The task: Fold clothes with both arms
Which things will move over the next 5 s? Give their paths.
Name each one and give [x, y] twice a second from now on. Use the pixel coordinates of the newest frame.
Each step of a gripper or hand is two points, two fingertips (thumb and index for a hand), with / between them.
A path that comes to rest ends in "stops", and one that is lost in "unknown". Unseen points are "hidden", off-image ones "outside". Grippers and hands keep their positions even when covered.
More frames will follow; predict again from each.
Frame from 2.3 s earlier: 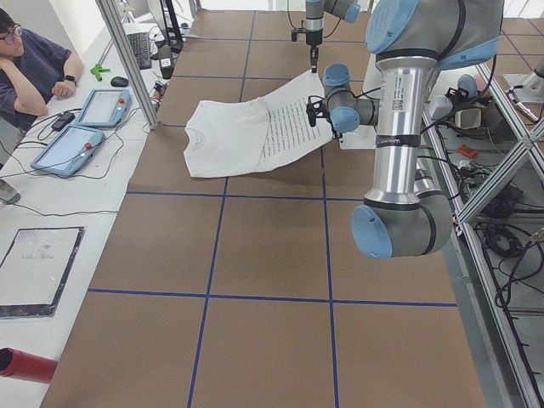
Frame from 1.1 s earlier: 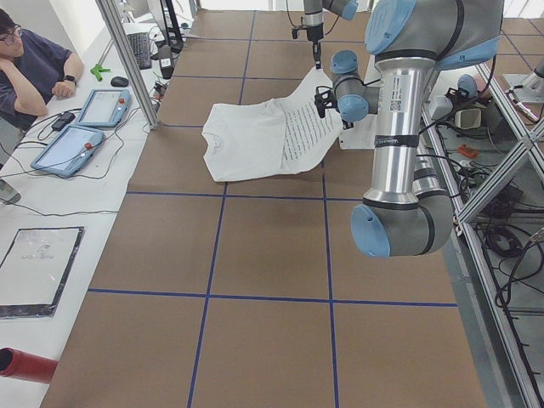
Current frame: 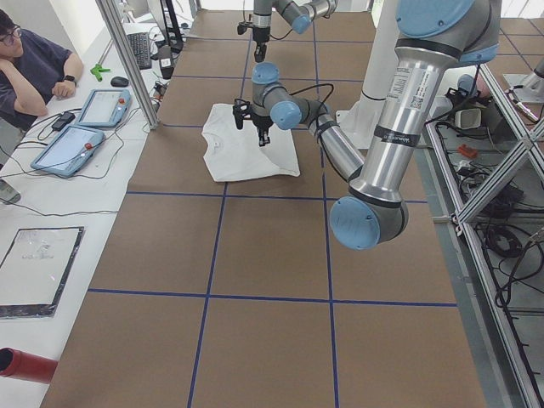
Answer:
human hand on the left: [7, 59]/[1, 48] [7, 59]/[1, 48] [7, 59]/[1, 48] [7, 59]/[1, 48] [7, 59]/[1, 48] [7, 58]/[1, 47] [7, 58]/[1, 47] [7, 58]/[1, 47] [7, 57]/[1, 46] [8, 57]/[4, 46] [12, 56]/[13, 45]
robot's left gripper: [262, 146]/[262, 145] [247, 155]/[247, 154] [238, 161]/[238, 160] [226, 168]/[226, 167] [219, 174]/[219, 174] [217, 170]/[217, 169] [217, 172]/[216, 165] [218, 174]/[215, 157] [219, 169]/[216, 151] stops
robot's right gripper: [260, 72]/[261, 72] [237, 82]/[237, 82] [224, 90]/[225, 90] [220, 93]/[220, 92] [217, 95]/[217, 95] [216, 96]/[216, 95] [215, 97]/[217, 94] [220, 97]/[224, 88] [247, 97]/[250, 88] [264, 100]/[266, 90] [268, 104]/[269, 94]

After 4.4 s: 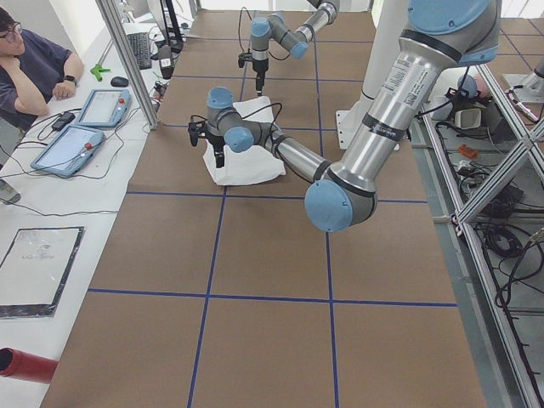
white printed shirt: [244, 144] [244, 144] [244, 144] [244, 144] [250, 136] [259, 123] [269, 110] [278, 103] [288, 103] [298, 102] [298, 102]
human hand on the left: [8, 57]/[2, 46] [11, 56]/[11, 45] [14, 55]/[18, 44] [14, 55]/[18, 44] [13, 55]/[15, 45] [11, 56]/[10, 46] [10, 56]/[5, 46] [11, 54]/[4, 46] [14, 51]/[8, 43] [17, 48]/[11, 41] [18, 47]/[10, 40]
robot's left gripper: [219, 167]/[216, 149] [219, 167]/[216, 148] [218, 167]/[216, 149] [217, 168]/[214, 150] [217, 168]/[214, 150] [216, 168]/[214, 149] [216, 167]/[213, 149] [216, 166]/[213, 148] [216, 166]/[214, 148] [232, 152]/[231, 133] [273, 140]/[269, 123]
robot's right gripper: [262, 98]/[264, 88] [267, 103]/[268, 93] [270, 105]/[271, 98] [269, 102]/[269, 102] [266, 98]/[266, 98] [277, 83]/[277, 83] [297, 69]/[297, 69] [337, 77]/[337, 77] [352, 81]/[352, 81] [333, 83]/[331, 78] [309, 72]/[308, 67]

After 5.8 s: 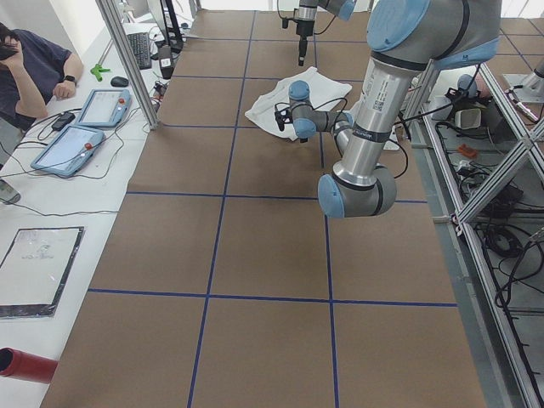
white printed shirt: [298, 102] [298, 102] [295, 104] [285, 112] [275, 119] [265, 123] [254, 126] [244, 130] stops
human hand on the left: [19, 46]/[8, 37] [14, 45]/[4, 36] [9, 46]/[2, 37] [7, 50]/[1, 42] [5, 54]/[1, 46] [8, 50]/[3, 41] [11, 45]/[4, 35] [14, 40]/[6, 30] [14, 40]/[6, 30] [14, 41]/[7, 31] [11, 49]/[4, 38]
robot's left gripper: [302, 142]/[297, 126] [297, 143]/[293, 129] [294, 139]/[292, 131] [279, 136]/[279, 135] [246, 145]/[245, 144] [210, 139]/[210, 138] [194, 139]/[194, 136] [187, 141]/[186, 126] [202, 152]/[201, 133] [217, 143]/[216, 124] [220, 147]/[219, 128]
robot's right gripper: [301, 68]/[301, 64] [301, 68]/[301, 64] [301, 69]/[301, 65] [300, 70]/[300, 65] [299, 71]/[299, 66] [296, 72]/[297, 67] [295, 74]/[296, 68] [288, 80]/[289, 73] [280, 95]/[279, 85] [286, 111]/[282, 100] [293, 120]/[288, 108]

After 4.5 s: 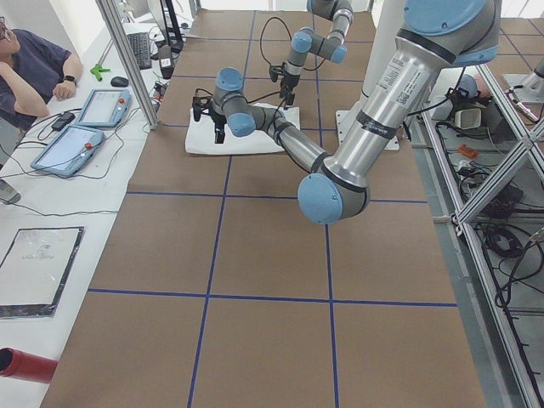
human hand on the left: [14, 41]/[7, 31] [11, 49]/[4, 39] [7, 57]/[2, 47] [8, 58]/[2, 48] [11, 56]/[8, 45] [14, 54]/[14, 44] stops
robot's left gripper: [218, 143]/[216, 124] [220, 147]/[219, 128] [221, 149]/[219, 129] [223, 149]/[221, 130] [226, 147]/[225, 128] [230, 145]/[228, 126] stops
robot's right gripper: [287, 112]/[283, 101] [293, 120]/[288, 108] [294, 119]/[289, 106] [294, 116]/[289, 103] [292, 110]/[287, 97] [290, 98]/[285, 85] [280, 103]/[274, 90] [278, 111]/[273, 98] [285, 114]/[279, 101] [289, 115]/[283, 102] [291, 112]/[285, 99]

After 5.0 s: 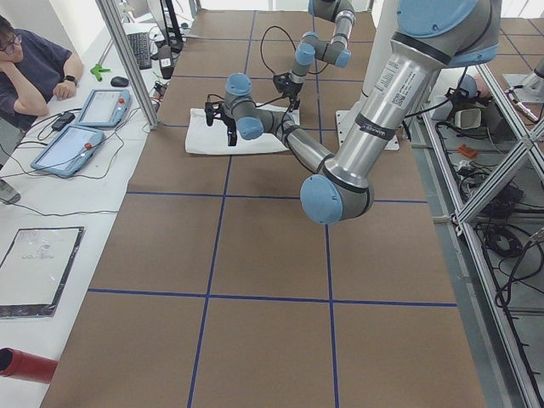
robot's left gripper: [230, 145]/[228, 127] [231, 145]/[229, 126] [231, 145]/[230, 126] [232, 143]/[231, 124] [257, 143]/[252, 125] [290, 148]/[283, 132] [299, 149]/[292, 135] [298, 150]/[292, 138] [298, 151]/[292, 139] stops
robot's right gripper: [291, 113]/[285, 100] [291, 110]/[285, 97] [287, 102]/[282, 89] [282, 96]/[277, 84] [285, 91]/[281, 80] stops

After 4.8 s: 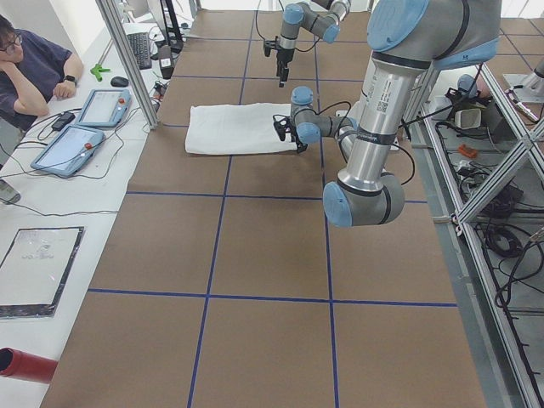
robot's left gripper: [299, 153]/[293, 142] [295, 148]/[294, 145] [291, 141]/[290, 140] [289, 137]/[289, 136] [289, 137]/[289, 137] [289, 137]/[289, 137] [289, 137]/[288, 137] [289, 138]/[288, 137] [289, 138]/[288, 138] [289, 139]/[288, 138] [290, 134]/[289, 134]
robot's right gripper: [282, 88]/[279, 78] [282, 88]/[279, 78] [283, 90]/[282, 80] [293, 101]/[298, 92] [292, 112]/[302, 104] [290, 115]/[302, 107] [290, 117]/[302, 109] [292, 118]/[303, 110] [293, 118]/[302, 113] [296, 117]/[296, 116] [295, 113]/[295, 112]

